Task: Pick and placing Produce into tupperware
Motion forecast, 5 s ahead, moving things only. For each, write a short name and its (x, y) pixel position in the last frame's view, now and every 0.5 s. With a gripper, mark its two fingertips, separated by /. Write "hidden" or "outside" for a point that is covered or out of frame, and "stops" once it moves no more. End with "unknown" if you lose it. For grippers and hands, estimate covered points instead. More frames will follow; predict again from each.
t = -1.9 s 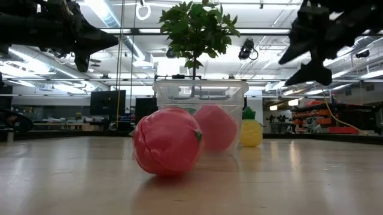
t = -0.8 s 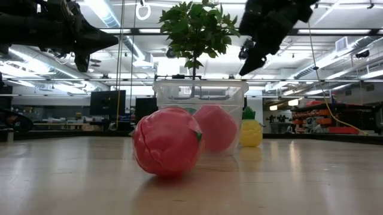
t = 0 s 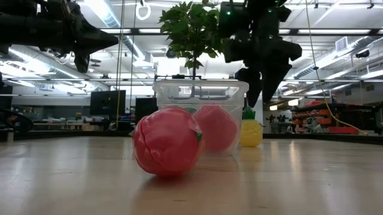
yellow toy pineapple: (250, 128) (250, 128) (250, 128) (251, 129) (252, 129) (254, 129) (258, 129) (262, 108) (268, 109) (275, 122) (283, 128)
robot's right gripper: (264, 102)/(251, 107) (258, 106)/(245, 112) (254, 112)/(242, 118) (251, 122)/(240, 127) (251, 121)/(241, 127) (253, 121)/(244, 126) (255, 122)/(247, 126) (265, 104)/(257, 109) (267, 63)/(261, 72) (248, 49)/(241, 59) (280, 69)/(272, 78)

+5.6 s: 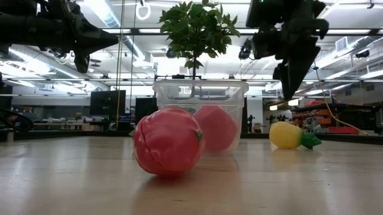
yellow toy pineapple: (293, 136) (293, 136) (293, 136) (293, 136) (293, 136) (292, 119) (279, 60) (249, 50) (229, 53) (214, 60) (194, 66)
robot's right gripper: (292, 91)/(287, 100) (283, 116)/(279, 123) (279, 121)/(279, 128) (292, 140)/(292, 142) (288, 139)/(289, 142) (289, 130)/(289, 134) (282, 50)/(281, 63) (250, 38)/(246, 51) (233, 53)/(229, 64) (213, 56)/(212, 69) (192, 61)/(192, 74)

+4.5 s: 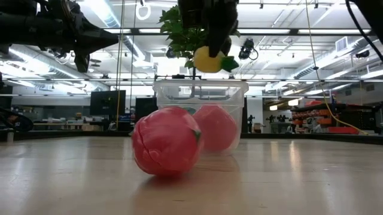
yellow toy pineapple: (214, 60) (194, 66) (196, 82) (191, 95) (186, 108) (183, 116) stops
robot's left gripper: (119, 40)/(118, 38) (119, 41)/(118, 38) (119, 41)/(118, 39) (119, 41)/(118, 39) (119, 41)/(118, 39) (119, 41)/(118, 39) (119, 40)/(118, 38) (119, 40)/(118, 38) (117, 36)/(116, 33) (117, 36)/(116, 33) (116, 31)/(115, 29)
robot's right gripper: (213, 56)/(212, 69) (192, 61)/(192, 74) (194, 77)/(195, 89) (193, 77)/(194, 89) (192, 76)/(194, 89) (198, 73)/(199, 86) (218, 40)/(217, 51) outside/(240, 14) outside outside outside

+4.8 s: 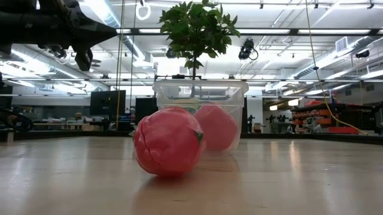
pink toy dragon fruit: (169, 142) (169, 142) (169, 142) (169, 142) (169, 142) (169, 142) (169, 142) (169, 142) (169, 142) (169, 142) (160, 141)
robot's left gripper: (117, 33)/(116, 32) (114, 28)/(113, 25) stops
robot's right gripper: outside outside outside (185, 7)/(186, 7) (134, 39)/(135, 39) (174, 32)/(175, 32) (144, 18)/(170, 29) (154, 32)/(207, 49) (162, 76)/(223, 89) (141, 95)/(204, 113) (131, 95)/(190, 113)

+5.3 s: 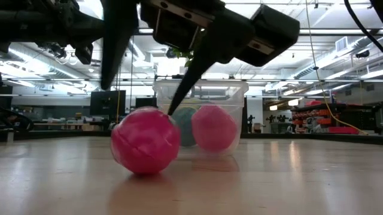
pink toy dragon fruit: (145, 140) (149, 141) (154, 141) (154, 140) (152, 140) (168, 91) (188, 30) (196, 23) (196, 42) (196, 58) (195, 59)
robot's right gripper: (112, 87)/(173, 110) (104, 86)/(190, 117) (121, 118)/(207, 140) (106, 147)/(189, 172) (116, 148)/(176, 167) (108, 116)/(167, 137) (140, 18)/(191, 40) (170, 29)/(202, 39) (176, 57)/(208, 63) (178, 66)/(212, 72) (177, 67)/(211, 73)

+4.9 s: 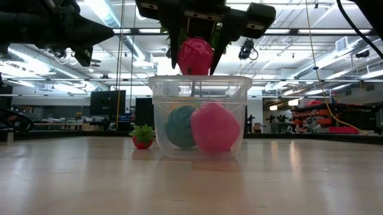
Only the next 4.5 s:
pink toy dragon fruit: (195, 59) (195, 59) (184, 85) (177, 102) stops
robot's left gripper: (114, 34)/(113, 31) (114, 34)/(113, 32) (114, 34)/(113, 32) (114, 34)/(113, 31) (114, 34)/(113, 32) (114, 34)/(113, 32) (116, 37)/(116, 35) (117, 34)/(117, 33) (118, 37)/(118, 35) (118, 2)/(117, 0)
robot's right gripper: (178, 67)/(211, 73) (177, 67)/(211, 73) (166, 63)/(202, 73) (164, 63)/(204, 74) (175, 54)/(193, 60) (175, 1)/(175, 2) outside outside (241, 2)/(241, 2) (257, 15)/(257, 15)

